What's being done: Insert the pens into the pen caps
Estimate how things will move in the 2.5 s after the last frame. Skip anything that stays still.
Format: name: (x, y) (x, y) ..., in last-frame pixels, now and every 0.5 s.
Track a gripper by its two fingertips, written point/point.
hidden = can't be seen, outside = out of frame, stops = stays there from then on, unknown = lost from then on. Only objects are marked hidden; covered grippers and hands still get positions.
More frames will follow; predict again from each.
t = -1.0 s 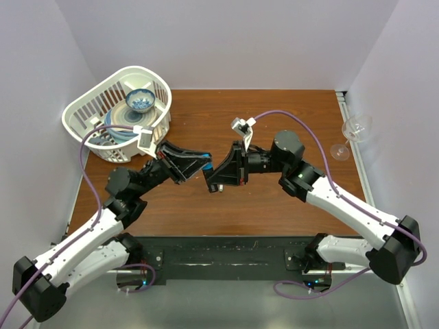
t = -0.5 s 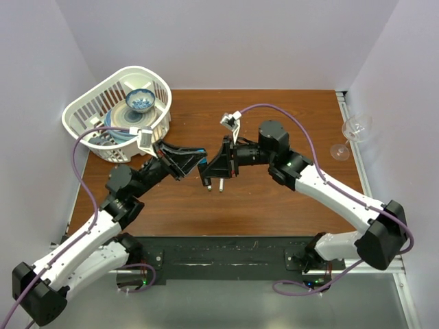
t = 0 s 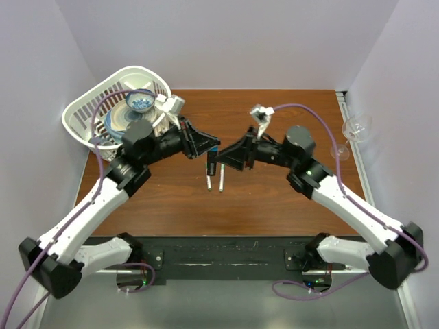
black highlighter with blue cap: (212, 160) (205, 166) (197, 175) (195, 178) stops
robot's left gripper: (217, 139)/(219, 140) (206, 152)/(209, 152) (195, 168)/(197, 168) (188, 161)/(204, 161) (190, 140)/(208, 149) (191, 151)/(206, 166)
robot's right gripper: (215, 158)/(218, 153) (240, 178)/(252, 168) (242, 177)/(256, 171) (244, 178)/(263, 173) (258, 162)/(280, 161) (259, 159)/(281, 158)

